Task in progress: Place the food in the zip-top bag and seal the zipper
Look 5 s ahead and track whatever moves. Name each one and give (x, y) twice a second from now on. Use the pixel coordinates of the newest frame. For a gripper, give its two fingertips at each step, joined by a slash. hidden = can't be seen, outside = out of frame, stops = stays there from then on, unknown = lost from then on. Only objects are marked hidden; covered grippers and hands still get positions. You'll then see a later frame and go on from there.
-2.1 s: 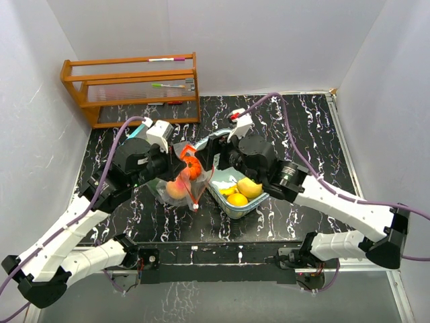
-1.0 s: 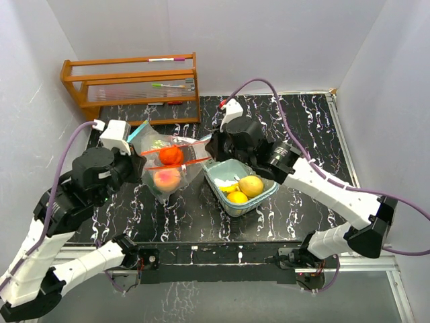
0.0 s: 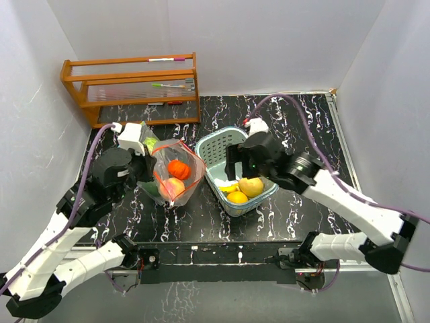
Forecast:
pale yellow pear: (251, 186) (251, 186) (252, 188) (250, 186) (237, 152) (207, 153) (189, 167) (190, 183) (190, 186) stops
robot's left gripper: (154, 158)/(155, 158) (155, 156)/(157, 157) (156, 156)/(157, 157) (156, 156)/(158, 157) (159, 157)/(160, 157) (166, 158)/(167, 158) (166, 159)/(168, 159) (166, 159)/(167, 159) stops
robot's right gripper: (226, 169)/(252, 164) (232, 183)/(257, 177) (239, 190)/(263, 185) (236, 188)/(254, 184) (231, 162)/(250, 157) (202, 165)/(213, 153) (184, 179)/(196, 168) (183, 173)/(202, 162) (219, 169)/(244, 163) (226, 188)/(250, 182) (230, 206)/(251, 200)

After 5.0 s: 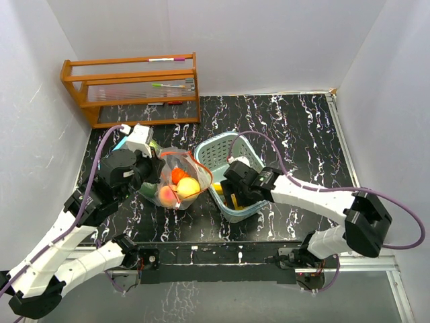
peach: (169, 196) (169, 196) (169, 196) (169, 196) (170, 195) (171, 194) (169, 196) (170, 198) (182, 201) (193, 204) (196, 210)
pale yellow pear: (188, 188) (187, 188) (187, 188) (188, 189) (188, 187) (188, 184) (188, 189) (188, 192) (190, 188) (193, 186) (196, 192)
bright yellow citrus fruit: (237, 202) (232, 201) (225, 182) (202, 169) (184, 168) (181, 163) (181, 168) (180, 171) (178, 170) (178, 170) (186, 174)
robot's right gripper: (230, 207)/(251, 200) (227, 207)/(244, 201) (222, 175)/(241, 170) (196, 171)/(208, 158) (180, 179)/(193, 169) (167, 169)/(188, 158) (181, 165)/(203, 153) (200, 182)/(223, 173) (205, 185)/(210, 183) (193, 160)/(194, 159) (193, 179)/(194, 178)

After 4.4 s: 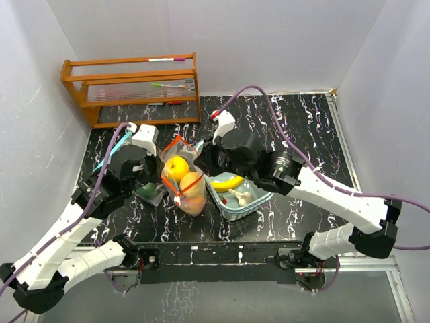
clear bag with orange zipper: (183, 176) (188, 181) (192, 186) (188, 186) (183, 186) (182, 186) (182, 186) (185, 186) (188, 184) stops
peach: (192, 203) (195, 209) (199, 215) (191, 214) (182, 213) stops
pale yellow pear: (192, 185) (196, 191) (199, 197) (194, 196) (188, 195) (187, 196) (186, 196) (188, 195) (190, 194) stops
bright yellow citrus fruit: (176, 169) (184, 173) (193, 178) (186, 177) (178, 176) (176, 177) (176, 178) (177, 177) stops
robot's left gripper: (162, 163)/(163, 163) (161, 157)/(163, 157) (177, 167)/(178, 167) (172, 167)/(173, 167) (167, 169)/(168, 169) (165, 170)/(166, 170) (165, 170)/(166, 171) (166, 170)/(168, 170) (173, 168)/(180, 170) (174, 181)/(184, 188) (178, 196)/(190, 211)
robot's right gripper: (194, 162)/(196, 161) (193, 177)/(195, 177) (192, 174)/(193, 173) (191, 180)/(199, 176) (203, 172)/(227, 164) (225, 162)/(250, 160) (223, 180)/(242, 174) (213, 164)/(229, 158) (199, 163)/(212, 157) (201, 164)/(217, 158) (203, 167)/(223, 160)

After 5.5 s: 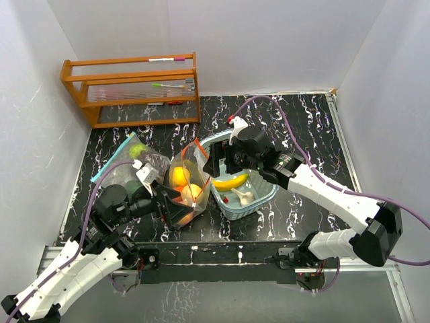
robot's left gripper: (180, 194)/(193, 208) (176, 186)/(192, 197) (180, 172)/(196, 182) (195, 157)/(214, 168) (199, 158)/(222, 172) (203, 167)/(227, 183) (163, 168)/(190, 177) (162, 175)/(189, 183) (176, 174)/(194, 177) (184, 170)/(192, 171) (182, 170)/(183, 171)
robot's right gripper: (204, 168)/(225, 162) (204, 166)/(225, 160) (208, 153)/(231, 149) (233, 133)/(257, 134) (236, 134)/(259, 134) (237, 139)/(261, 139) (233, 151)/(254, 148) (223, 173)/(243, 168) (223, 170)/(243, 166) (224, 170)/(244, 166) (226, 176)/(246, 171)

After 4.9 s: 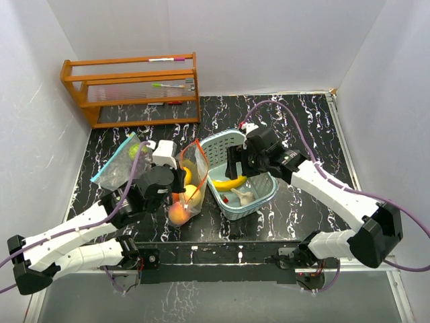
clear bag with orange zipper: (187, 184) (186, 185) (184, 187) (183, 187) (185, 188) (184, 188) (183, 189) (183, 190) stops
peach: (179, 213) (175, 213) (172, 213) (171, 212) (170, 212) (170, 213) (169, 212) (168, 212) (166, 211) (164, 209) (163, 206)
pale yellow pear: (190, 196) (187, 198) (185, 200) (184, 201) (185, 202) (186, 202) (186, 202) (186, 203) (185, 204) (182, 205) (178, 206)
bright yellow citrus fruit: (181, 176) (184, 177) (186, 177) (187, 178) stops
yellow banana: (230, 183) (229, 183) (234, 185) (236, 182) (227, 161) (197, 160) (187, 163) (191, 173) (196, 185) (198, 191) (196, 195)
robot's left gripper: (183, 170)/(185, 170) (177, 172)/(179, 172) (173, 173)/(174, 173) (171, 173)/(172, 173) (174, 172)/(175, 172) (178, 172)/(180, 172) (177, 172)/(178, 172) (177, 172)/(178, 172) (176, 172)/(177, 172) (175, 172)/(176, 173) (172, 173)/(173, 173)
robot's right gripper: (226, 174)/(246, 170) (225, 186)/(243, 177) (222, 189)/(236, 176) (224, 185)/(229, 181) (219, 160)/(224, 155) (187, 168)/(190, 162) (181, 169)/(186, 164) (179, 174)/(190, 165) (205, 162)/(219, 156) (230, 185)/(245, 182) (232, 203)/(252, 199)

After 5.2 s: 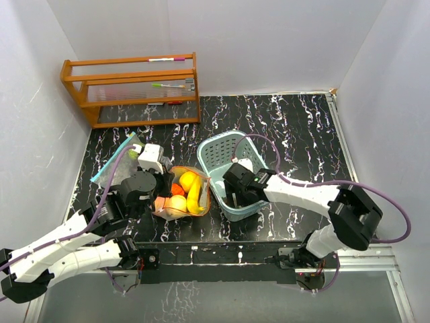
white garlic bulb: hidden hidden (222, 153) (191, 184) (187, 189) stops
robot's right gripper: (233, 205)/(253, 202) (241, 199)/(244, 199) (219, 161)/(221, 160) (187, 196)/(194, 188) (191, 187)/(206, 173) (229, 168)/(251, 166) (218, 190)/(238, 188) (218, 196)/(226, 195) (229, 187)/(231, 187) (218, 184)/(232, 181) (217, 202)/(230, 198)

